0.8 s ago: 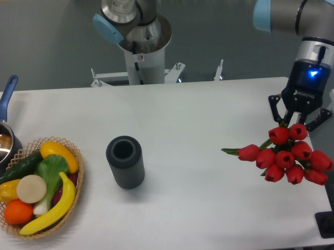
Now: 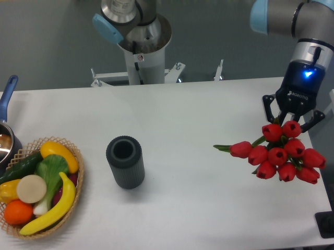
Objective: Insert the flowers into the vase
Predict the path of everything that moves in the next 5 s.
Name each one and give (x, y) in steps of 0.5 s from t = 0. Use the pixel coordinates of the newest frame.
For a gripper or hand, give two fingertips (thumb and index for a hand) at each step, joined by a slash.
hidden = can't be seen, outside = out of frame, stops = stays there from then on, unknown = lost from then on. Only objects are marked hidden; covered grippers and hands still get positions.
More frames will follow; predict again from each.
red tulip bouquet: (280, 152) (238, 163) (176, 149) (141, 120) (106, 90) (99, 92) (101, 103) (103, 114) (106, 125) (110, 135) (111, 140)
gripper: (284, 146)/(273, 143) (254, 160)/(244, 155) (197, 160)/(188, 153) (146, 130)/(139, 122) (118, 111)/(111, 103) (114, 118)/(108, 110) (115, 126)/(109, 118) (114, 131)/(108, 122) (118, 142)/(112, 133) (121, 149)/(115, 140) (122, 152)/(116, 144)

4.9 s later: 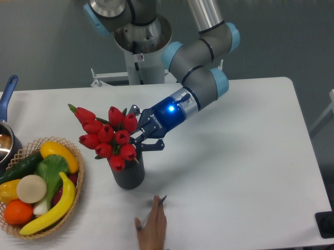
red tulip bouquet: (111, 140) (110, 141) (110, 142) (110, 142) (109, 142) (109, 142) (109, 142) (107, 144) (104, 156) (103, 165) (103, 165)
dark ribbed vase: (126, 162) (126, 162) (126, 162) (126, 162) (127, 162) (127, 162) (127, 162) (126, 165) (124, 175) (124, 181) (124, 181)
gray pen: (152, 213) (150, 219) (149, 225) (147, 226) (146, 225) (146, 218) (148, 187) (143, 183) (144, 204) hidden hidden
human hand: (136, 219)/(156, 196) (138, 223)/(152, 203) (140, 227)/(148, 210) (139, 227)/(146, 211) (138, 226)/(145, 210) (135, 220)/(146, 203) (124, 196)/(154, 172) (118, 187)/(149, 168) (127, 209)/(147, 189) outside outside
gripper: (121, 151)/(115, 143) (121, 152)/(115, 143) (123, 155)/(116, 144) (132, 159)/(115, 137) (136, 160)/(116, 135) (140, 157)/(120, 133) (149, 144)/(127, 122) (221, 114)/(191, 103) (310, 67)/(273, 69) (331, 42)/(296, 46) (317, 31)/(288, 23)

